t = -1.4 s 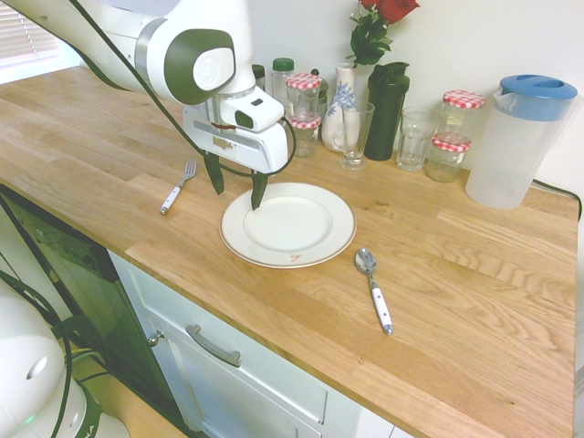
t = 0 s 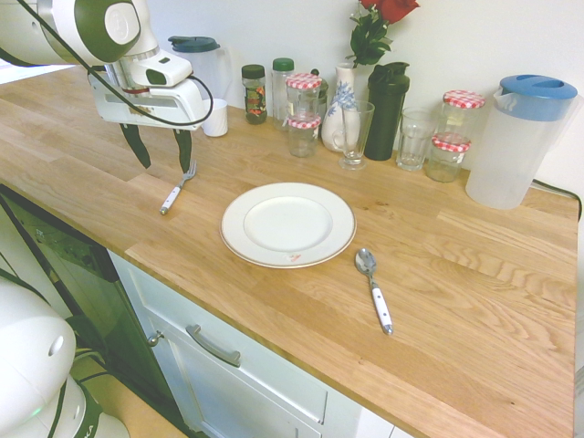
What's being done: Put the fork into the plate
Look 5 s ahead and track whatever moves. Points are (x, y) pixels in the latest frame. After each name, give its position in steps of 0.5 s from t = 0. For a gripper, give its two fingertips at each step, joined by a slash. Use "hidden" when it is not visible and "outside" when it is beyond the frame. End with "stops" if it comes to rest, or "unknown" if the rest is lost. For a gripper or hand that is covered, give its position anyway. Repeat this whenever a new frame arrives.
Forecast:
white-handled fork: (179, 187) (179, 187) (179, 187) (179, 187) (182, 188) (183, 188) (210, 188) (237, 188) (260, 192) (270, 208) (275, 215)
gripper: (187, 167)/(151, 163) (189, 187)/(155, 181) (189, 191)/(155, 185) (184, 194)/(161, 190) (180, 195)/(173, 194) (178, 194)/(177, 194) (181, 180)/(180, 179) (229, 182)/(228, 181) (259, 203)/(258, 203) (266, 220)/(265, 219) (269, 221)/(267, 220)

